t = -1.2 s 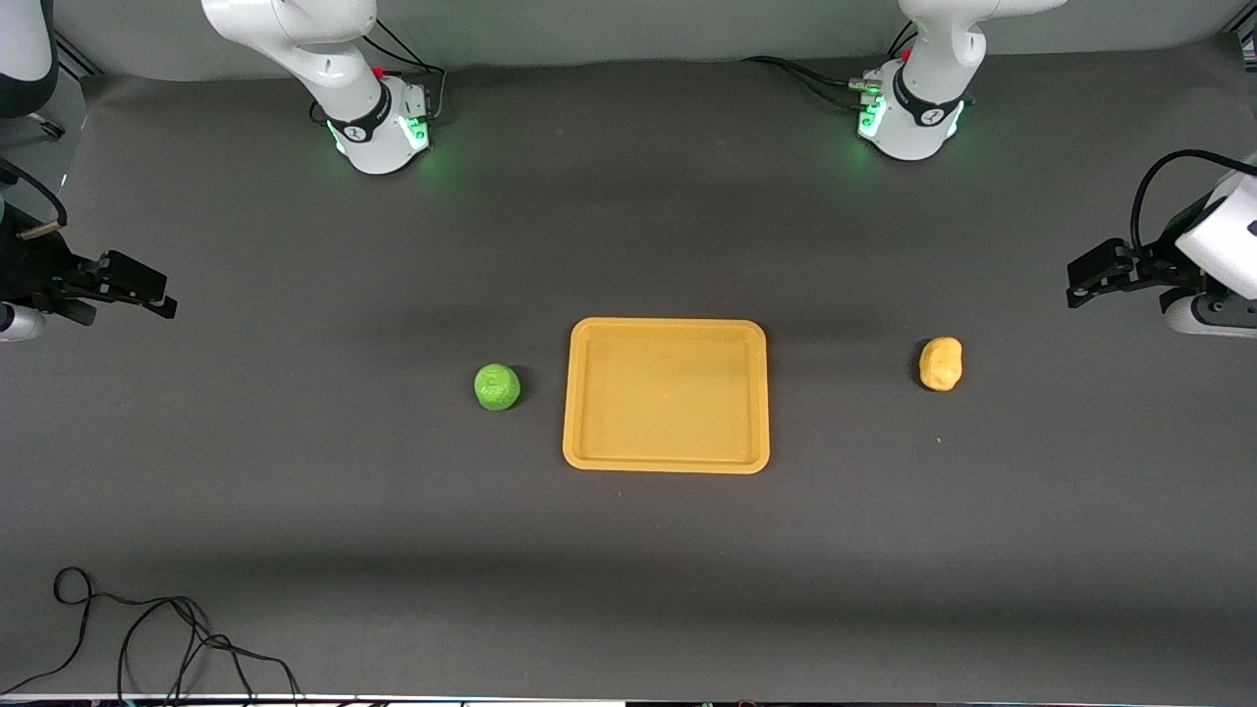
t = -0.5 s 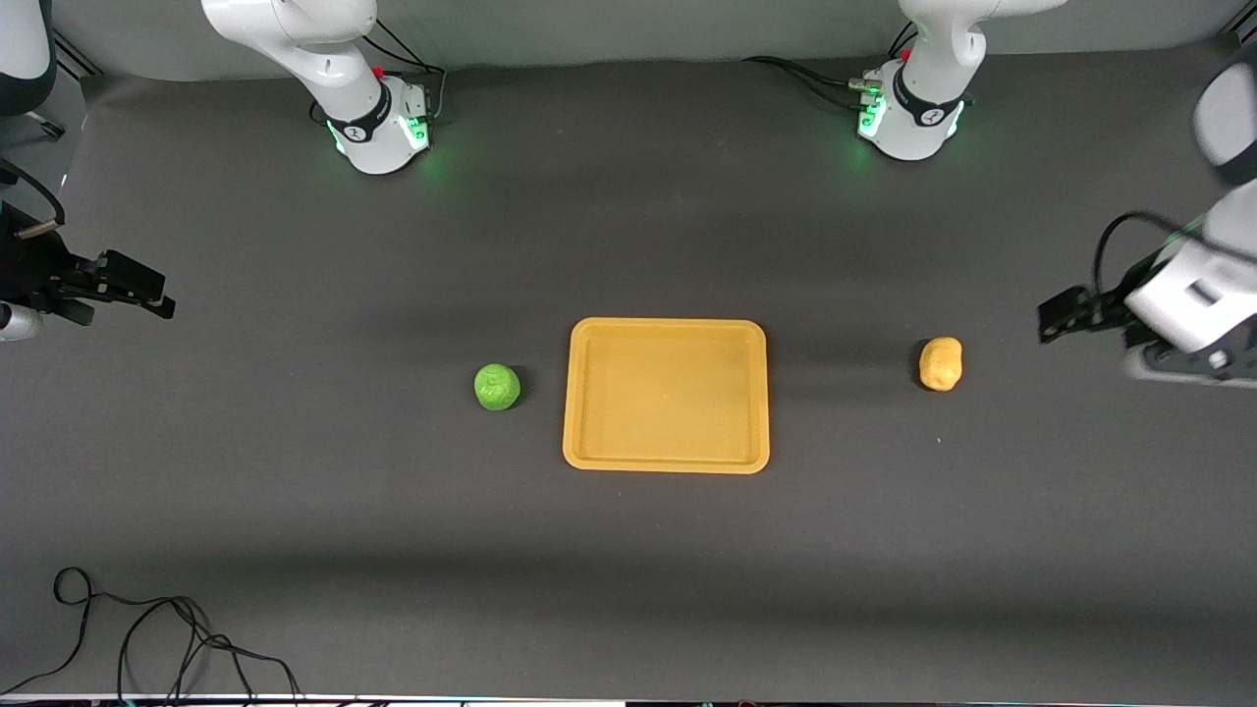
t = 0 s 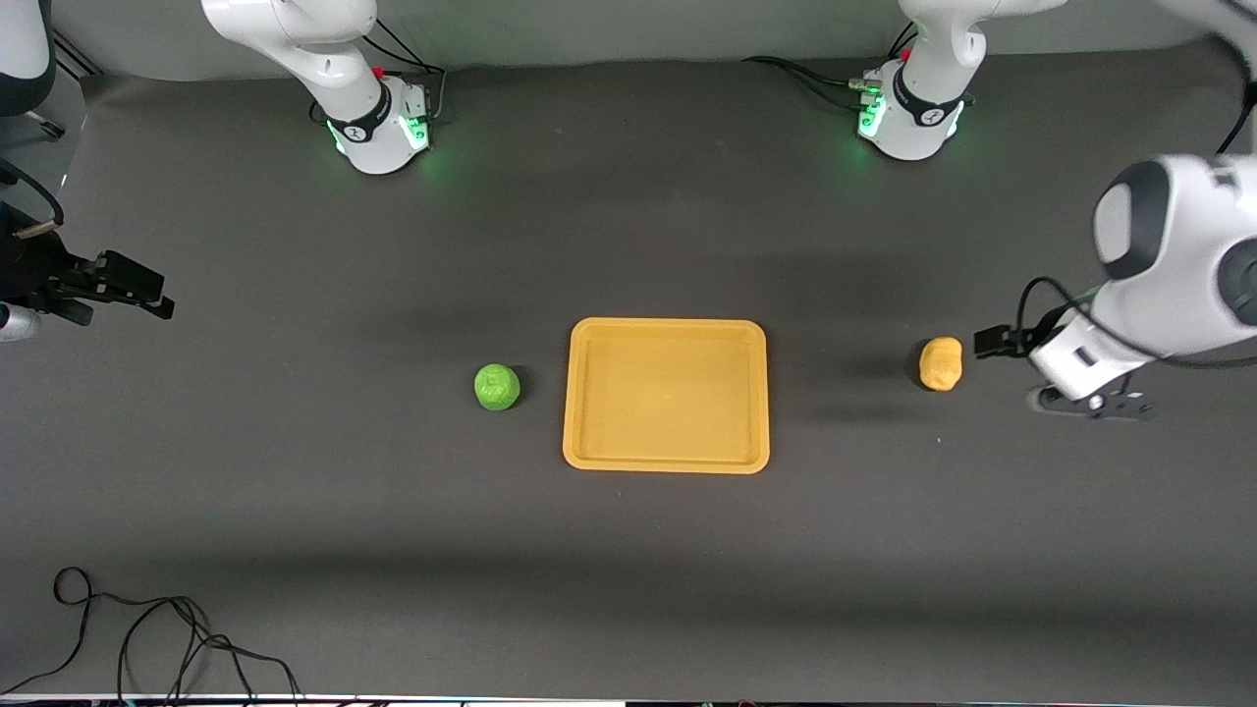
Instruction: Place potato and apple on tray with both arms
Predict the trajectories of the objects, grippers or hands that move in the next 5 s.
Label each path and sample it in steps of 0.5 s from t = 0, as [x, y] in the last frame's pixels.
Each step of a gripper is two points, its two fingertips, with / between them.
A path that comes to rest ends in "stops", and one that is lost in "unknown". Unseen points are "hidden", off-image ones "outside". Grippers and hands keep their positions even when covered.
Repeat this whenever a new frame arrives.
yellow potato: [941, 363] [938, 362] [934, 360] [891, 361] [784, 373] [735, 384] [737, 388] stops
green apple: [497, 387] [497, 387] [497, 387] [497, 387] [497, 387] [496, 387] [495, 388] [494, 389] [492, 389] [481, 380] [499, 354]
robot's left gripper: [983, 352]/[1048, 358] [920, 366]/[973, 376] [907, 356]/[947, 365] [896, 366]/[930, 368] [750, 375]/[783, 372] [711, 387]/[742, 383] [718, 393]/[757, 389] [734, 402]/[788, 395] [854, 365]/[922, 363] [976, 332]/[1053, 336] [1009, 324]/[1088, 328]
robot's right gripper: [93, 318]/[168, 312] [92, 318]/[167, 313] [92, 319]/[167, 314] [112, 321]/[187, 315] [272, 306]/[345, 307] [393, 316]/[461, 317] [432, 354]/[489, 356] [459, 385]/[511, 387] [467, 392]/[514, 394] [470, 392]/[507, 393] [431, 352]/[478, 353]

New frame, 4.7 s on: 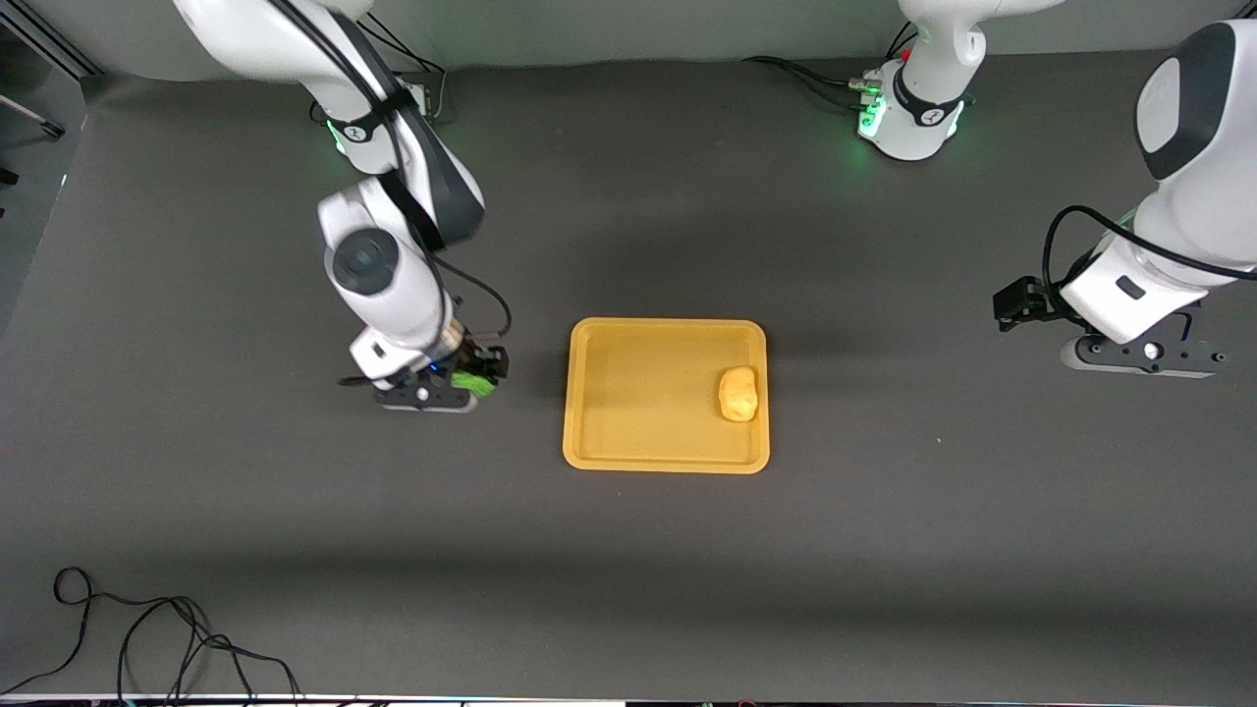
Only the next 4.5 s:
green apple: [473, 373] [518, 339] [632, 332] [657, 384] [658, 397] stops
robot's left gripper: [1005, 324]/[1084, 329] [1022, 326]/[1102, 328] [1065, 316]/[1148, 315] [1062, 307]/[1145, 306] [1057, 288]/[1137, 288] [1086, 275]/[1170, 273] [1115, 273]/[1200, 267] stops
robot's right gripper: [451, 377]/[492, 379] [471, 338]/[521, 341] [614, 331]/[658, 340] [637, 391]/[675, 398] [635, 401]/[672, 408] [631, 392]/[686, 401] [545, 322]/[614, 336] [357, 292]/[436, 301] [139, 289]/[218, 291] [79, 293]/[157, 295]

